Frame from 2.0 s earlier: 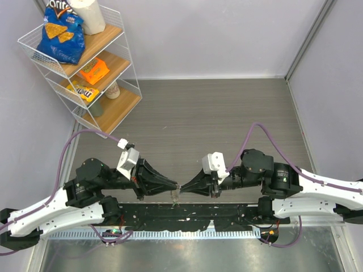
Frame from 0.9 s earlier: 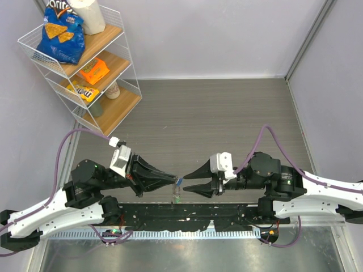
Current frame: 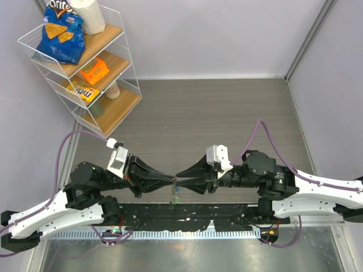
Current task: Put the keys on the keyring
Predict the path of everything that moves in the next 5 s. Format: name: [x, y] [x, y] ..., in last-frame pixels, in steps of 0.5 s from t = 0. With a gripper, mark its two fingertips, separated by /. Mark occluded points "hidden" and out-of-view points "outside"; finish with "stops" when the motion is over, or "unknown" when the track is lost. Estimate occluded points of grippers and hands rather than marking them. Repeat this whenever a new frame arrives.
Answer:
large metal keyring with small rings: [174, 192] [172, 193] [171, 193] [173, 196] [177, 202] [178, 207] [174, 207] stops
key with blue tag: [177, 190] [175, 189] [176, 191] [174, 191] [178, 198] [179, 204] [176, 204] [178, 204] [177, 202] stops
key with green tag: [176, 199] [175, 199] [175, 200] [176, 205] [179, 208] [181, 211] [175, 209] [180, 210] [176, 207] [173, 213] [175, 213]
robot's left gripper: [174, 179]/[174, 179] [173, 179]/[173, 179] [173, 179]/[173, 179] [173, 180]/[173, 181] [172, 181]/[171, 193] [177, 187]/[176, 199] [177, 191]/[177, 200] [177, 194]/[177, 199] [176, 193]/[176, 197] [177, 194]/[177, 195] [177, 193]/[177, 194]
robot's right gripper: [176, 183]/[176, 175] [174, 184]/[174, 178] [173, 183]/[173, 181] [174, 185]/[174, 185] [179, 198]/[179, 197] [181, 201]/[180, 201] [177, 199]/[177, 198] [177, 197]/[177, 196] stops

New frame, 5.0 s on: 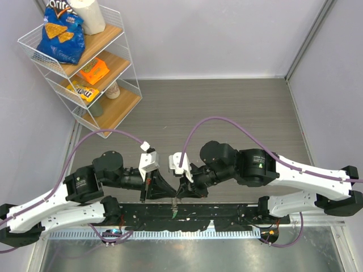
large metal keyring with small rings: [175, 205] [178, 201] [176, 201] [174, 202] [173, 201] [176, 199] [177, 195] stops
key with blue tag: [178, 201] [181, 198] [179, 194] [179, 197] [178, 196] [180, 195] [180, 193] [180, 189] [180, 187] [177, 189] [175, 188]
key with green tag: [175, 213] [179, 203] [178, 202] [178, 206] [177, 203] [177, 206] [178, 202] [178, 199] [179, 199] [175, 200] [174, 195]
robot's left gripper: [177, 193]/[177, 193] [176, 191]/[176, 191] [176, 189]/[176, 189] [176, 190]/[176, 190] [176, 190]/[176, 190] [176, 188]/[176, 188] [177, 182]/[177, 182] [178, 178]/[178, 178] stops
robot's right gripper: [178, 197]/[178, 195] [184, 198]/[183, 189] [181, 197]/[180, 189] [179, 193]/[179, 188] [179, 191]/[179, 191] [181, 193]/[181, 193] [180, 190]/[180, 190] [181, 187]/[181, 182] [182, 186]/[182, 177] [178, 188]/[178, 179] [177, 186]/[177, 180]

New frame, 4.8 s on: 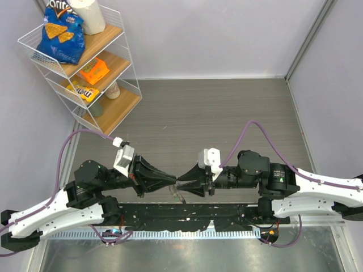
large metal keyring with small rings: [178, 193] [176, 194] [176, 197] [177, 199] [175, 206] [170, 208] [168, 211] [173, 209] [171, 206] [169, 202] [171, 199]
key with blue tag: [176, 188] [174, 189] [178, 193] [178, 196] [177, 203] [176, 203] [179, 205] [176, 206] [177, 201] [178, 196] [177, 193]
key with green tag: [175, 196] [170, 194] [180, 208] [180, 204] [176, 209] [171, 211] [177, 215] [178, 213] [177, 210] [175, 206] [178, 203]
robot's left gripper: [177, 179]/[177, 179] [176, 181]/[176, 181] [175, 181]/[175, 183] [172, 182]/[172, 193] [174, 191]/[173, 203] [173, 195]/[172, 204] [174, 199]/[174, 200] [173, 198]/[173, 198] [173, 194]/[173, 194] [174, 190]/[174, 190] [174, 187]/[174, 187]
robot's right gripper: [177, 187]/[177, 179] [175, 184]/[175, 183] [176, 186]/[176, 186] [178, 193]/[178, 193] [178, 198]/[178, 198] [175, 198]/[175, 198] [175, 199]/[175, 199] [175, 200]/[175, 197] [181, 196]/[180, 185] [180, 194]/[179, 183] [180, 191]/[179, 183]

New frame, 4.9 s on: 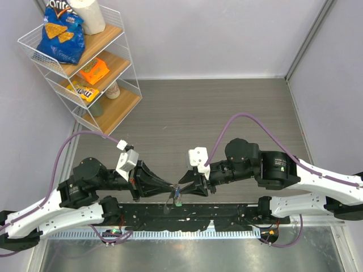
large metal keyring with small rings: [171, 199] [172, 197] [173, 195] [172, 192] [171, 190] [171, 190] [170, 190] [169, 191] [172, 187] [179, 174] [187, 158]
key with blue tag: [177, 193] [177, 192] [176, 191] [176, 188] [175, 186] [175, 186] [173, 186] [173, 185] [176, 180] [184, 168] [189, 155]
key with green tag: [179, 203] [177, 201] [175, 199] [173, 196] [175, 193] [175, 196] [173, 195] [175, 197] [176, 195] [185, 185] [194, 163]
robot's left gripper: [174, 188]/[174, 188] [175, 187]/[175, 187] [173, 184]/[173, 184] [172, 180]/[172, 180] [172, 177]/[172, 177] [173, 176]/[173, 176] [171, 176]/[171, 176] [170, 177]/[170, 177] [164, 163]/[166, 177] [154, 154]/[160, 166] [154, 154]/[162, 166]
robot's right gripper: [180, 191]/[179, 183] [179, 187]/[179, 186] [176, 188]/[176, 188] [180, 191]/[179, 182] [182, 187]/[183, 172] [177, 182]/[179, 169] [171, 180]/[172, 175] [170, 180]/[170, 180] [173, 174]/[173, 173] [183, 161]/[183, 161] [192, 150]/[192, 150]

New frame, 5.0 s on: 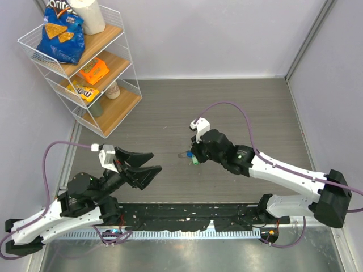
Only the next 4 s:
large metal keyring with small rings: [188, 156] [191, 144] [193, 150] [191, 148] stops
key with blue tag: [189, 154] [180, 146] [184, 152] [180, 151] stops
key with green tag: [195, 161] [198, 149] [204, 152] stops
robot's left gripper: [154, 154]/[162, 166] [153, 156]/[161, 167] [152, 157]/[160, 167] [151, 155]/[160, 166] [148, 153]/[160, 165] [145, 145]/[161, 158] [140, 137]/[158, 151] stops
robot's right gripper: [193, 150]/[193, 150] [184, 138]/[184, 138] [179, 144]/[180, 144] [172, 141]/[183, 136] [178, 125]/[196, 117] [201, 122]/[221, 116] [217, 120]/[239, 117] stops

